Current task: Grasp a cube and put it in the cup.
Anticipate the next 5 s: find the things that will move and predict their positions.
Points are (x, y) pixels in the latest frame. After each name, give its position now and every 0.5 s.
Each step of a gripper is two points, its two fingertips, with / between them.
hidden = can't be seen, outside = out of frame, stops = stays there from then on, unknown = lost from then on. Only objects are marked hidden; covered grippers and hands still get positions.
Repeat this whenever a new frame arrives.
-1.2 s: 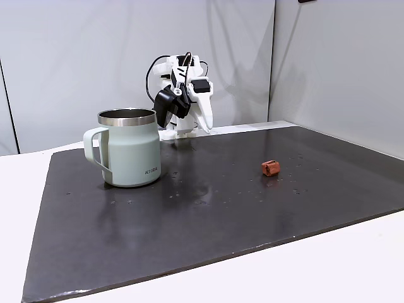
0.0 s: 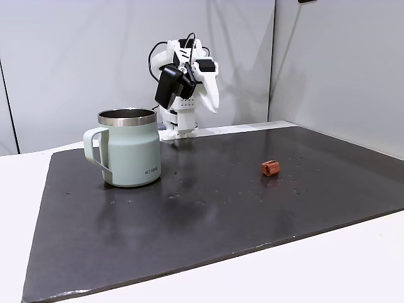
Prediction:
small red cube: (271, 168) (271, 168) (271, 168) (271, 168) (271, 168) (270, 168) (270, 167) (269, 167) (270, 156) (271, 114) (240, 73)
white robot gripper: (217, 108)/(215, 112) (235, 107)/(233, 112) (257, 124)/(254, 127) (269, 138)/(263, 138) (275, 150)/(262, 147) (278, 159)/(262, 154) (274, 164)/(263, 159) (270, 170)/(263, 163) (270, 161)/(264, 155) (272, 118)/(265, 114) (238, 76)/(234, 74)

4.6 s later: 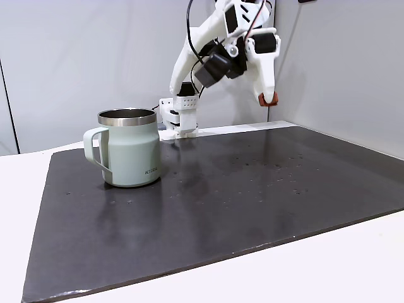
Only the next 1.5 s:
small red cube: (268, 98) (233, 67) (182, 82) (131, 97)
white robot gripper: (269, 102)/(262, 99) (230, 69)/(227, 68) (178, 85)/(179, 82) (125, 100)/(131, 96)

